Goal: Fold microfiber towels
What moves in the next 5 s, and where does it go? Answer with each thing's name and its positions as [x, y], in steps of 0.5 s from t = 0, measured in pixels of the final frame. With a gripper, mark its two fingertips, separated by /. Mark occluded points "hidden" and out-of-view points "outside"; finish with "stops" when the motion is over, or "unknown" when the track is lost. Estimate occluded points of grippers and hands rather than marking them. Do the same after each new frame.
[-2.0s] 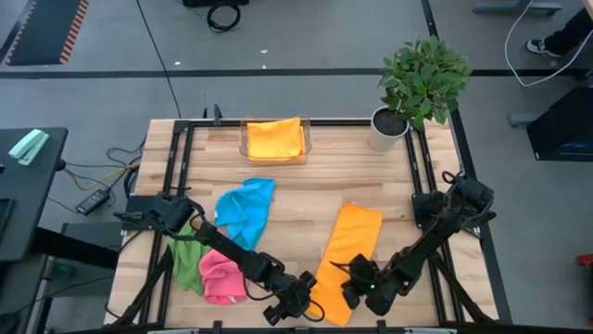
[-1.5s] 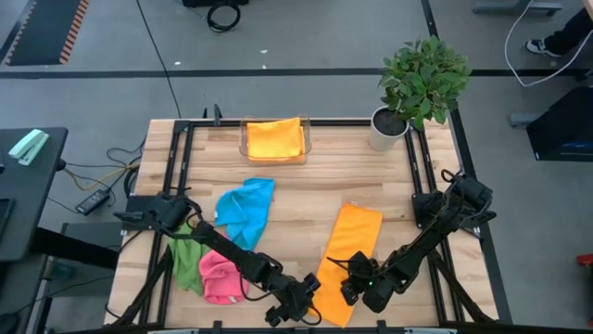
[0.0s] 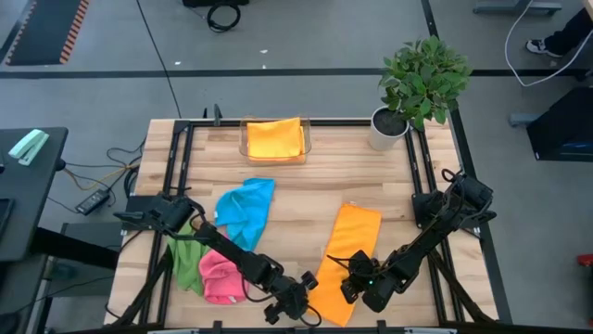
orange towel: [345, 263] [345, 263] [345, 263] [345, 263] [345, 263] [344, 263] [344, 264] [343, 264] [344, 268] [345, 273] [346, 278]
robot's left gripper: [308, 303]/[305, 306] [310, 299]/[310, 299] [309, 299]/[309, 300] [309, 300]/[309, 300] [306, 302]/[306, 302] [303, 304]/[303, 304] [303, 304]/[303, 304] [303, 305]/[303, 305] [308, 307]/[308, 307] [309, 314]/[309, 314] [316, 319]/[315, 321]
robot's right gripper: [344, 282]/[344, 282] [345, 308]/[345, 308] [345, 331]/[344, 324] outside/[339, 321] [343, 332]/[342, 318] [347, 331]/[347, 318] [350, 328]/[350, 321] [350, 324]/[350, 324] [353, 327]/[353, 326] [351, 319]/[351, 319] [359, 332]/[359, 332]

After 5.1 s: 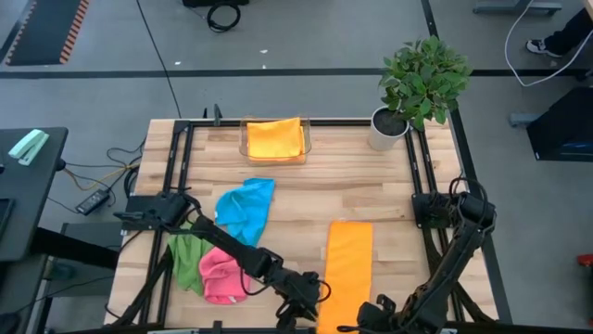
orange towel: [347, 279] [348, 280] [351, 278] [351, 273] [331, 247] [318, 231] [323, 242] [327, 255] [323, 260] [316, 261] [315, 262]
robot's left gripper: [318, 315]/[316, 320] [339, 258]/[339, 263] [335, 241]/[335, 241] [329, 237]/[329, 237] [299, 209]/[299, 209] [296, 203]/[297, 204] [299, 228]/[300, 229] [321, 256]/[321, 257] [287, 254]/[287, 255] [302, 289]/[302, 290] [295, 264]/[295, 264]
robot's right gripper: outside outside outside [400, 332]/[404, 324] [368, 284]/[370, 281] [342, 265]/[343, 263] [360, 262]/[362, 260] [366, 243]/[368, 242] [372, 266]/[374, 265] [362, 205]/[364, 203] [364, 238]/[366, 236]

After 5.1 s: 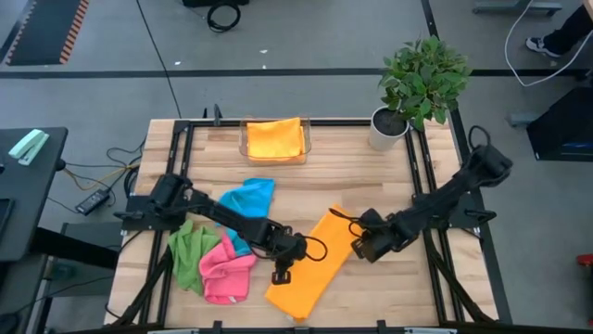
orange towel: [315, 262] [320, 255] [323, 251] [323, 251] [323, 251] [323, 251] [323, 251] [323, 251] [323, 251] [323, 256] [323, 261]
robot's left gripper: [291, 265]/[291, 265] [297, 267]/[298, 267] [307, 249]/[307, 250] [288, 301]/[287, 303] [292, 299]/[282, 311] [296, 296]/[286, 309] [298, 295]/[289, 308] [298, 298]/[290, 309] [297, 305]/[290, 312] [299, 301]/[293, 307] [299, 306]/[299, 306]
robot's right gripper: [364, 237]/[366, 235] [360, 217]/[361, 216] [363, 199]/[364, 198] [352, 296]/[353, 294] [341, 323]/[341, 308] [335, 319]/[336, 300] [335, 316]/[336, 303] [335, 310]/[336, 306] stops

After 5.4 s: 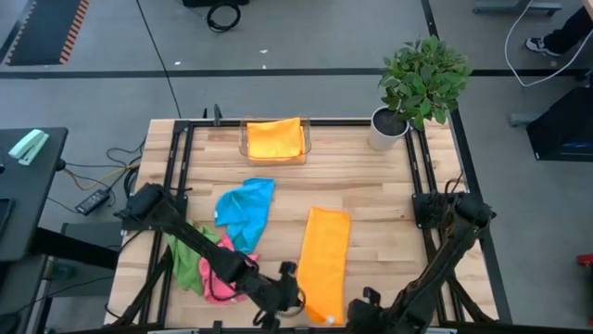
orange towel: [323, 265] [316, 271] [315, 271] [315, 271] [315, 271] [316, 271] [320, 264] [322, 253] [323, 248] stops
robot's left gripper: [302, 305]/[302, 306] [296, 312]/[296, 312] [295, 312]/[295, 312] [294, 312]/[294, 312] [295, 311]/[295, 311] [294, 307]/[294, 307] [295, 289]/[295, 289] [308, 228]/[309, 228] [305, 220]/[306, 222] [297, 207]/[302, 214] [312, 256]/[312, 257]
robot's right gripper: [347, 329]/[347, 326] [337, 312]/[338, 309] outside/[333, 319] outside/[323, 316] outside/[323, 323] [326, 332]/[326, 332] [340, 303]/[340, 303] [345, 236]/[345, 236] [345, 229]/[345, 228] [343, 222]/[345, 214] [342, 228]/[342, 225]

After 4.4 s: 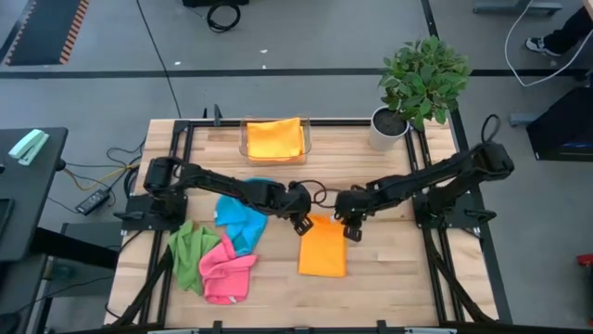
orange towel: [323, 245] [323, 245] [323, 245] [323, 245] [323, 245] [324, 245] [324, 244] [324, 244] [323, 240] [319, 227] [315, 217]
robot's left gripper: [300, 210]/[304, 216] [310, 249]/[311, 254] [309, 258]/[309, 258] [309, 258]/[310, 259] [310, 256]/[310, 257] [309, 257]/[310, 257] [306, 258]/[306, 259] [318, 236]/[318, 236] [309, 220]/[309, 221] [296, 218]/[296, 219] [293, 190]/[293, 190]
robot's right gripper: [342, 225]/[343, 218] [339, 225]/[339, 221] [343, 229]/[343, 223] [342, 227]/[343, 221] [343, 227]/[343, 221] [344, 221]/[344, 221] [344, 216]/[345, 216] [338, 215]/[340, 211] [338, 250]/[338, 249] [335, 210]/[335, 210] [344, 208]/[344, 208]

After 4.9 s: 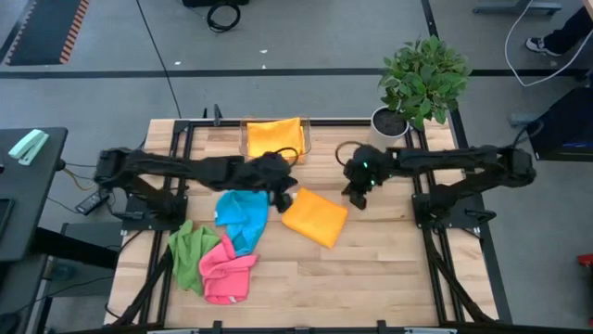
orange towel: [315, 217] [315, 217] [315, 217] [317, 214] [316, 213] [316, 212] [316, 212] [316, 212] [318, 211] [306, 198] [297, 188]
robot's left gripper: [297, 184]/[298, 186] [296, 215]/[296, 215] [304, 219]/[304, 219] [298, 197]/[298, 198] [288, 219]/[285, 223] [290, 217]/[280, 230] [295, 215]/[287, 228] [295, 216]/[289, 225] [292, 215]/[290, 219] [296, 211]/[296, 211] [264, 180]/[264, 180]
robot's right gripper: [342, 195]/[342, 195] [340, 231]/[340, 231] [335, 218]/[335, 218] [342, 205]/[342, 204] [350, 234]/[349, 228] [347, 236]/[344, 222] [345, 238]/[342, 225] [341, 238]/[338, 225] [339, 233]/[338, 228] [334, 223]/[334, 222] [317, 172]/[317, 172]

